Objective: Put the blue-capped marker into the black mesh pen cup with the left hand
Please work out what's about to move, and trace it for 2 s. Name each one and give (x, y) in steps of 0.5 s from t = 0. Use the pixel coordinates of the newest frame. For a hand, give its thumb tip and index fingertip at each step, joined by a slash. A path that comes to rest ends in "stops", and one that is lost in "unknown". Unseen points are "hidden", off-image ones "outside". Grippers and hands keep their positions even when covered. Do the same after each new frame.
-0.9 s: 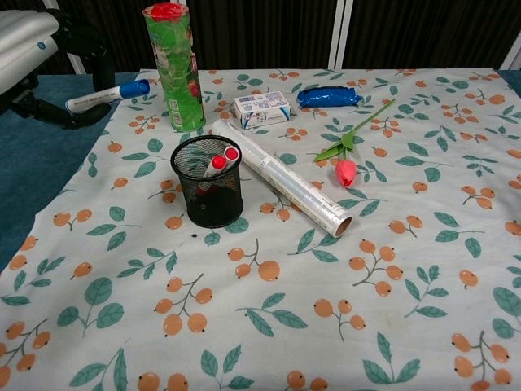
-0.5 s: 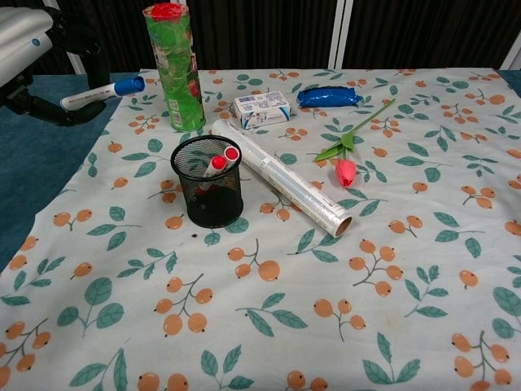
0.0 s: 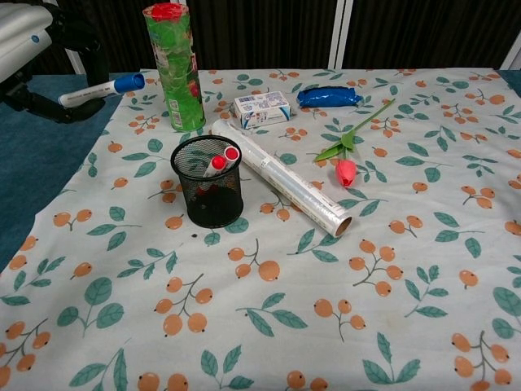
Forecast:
blue-capped marker: (102, 90) (118, 93) (188, 96) (235, 106) (229, 148)
left robot hand: (101, 103)/(99, 86) (117, 105)/(115, 89) (186, 111)/(184, 94) (233, 119)/(232, 103) (229, 144)/(241, 106)

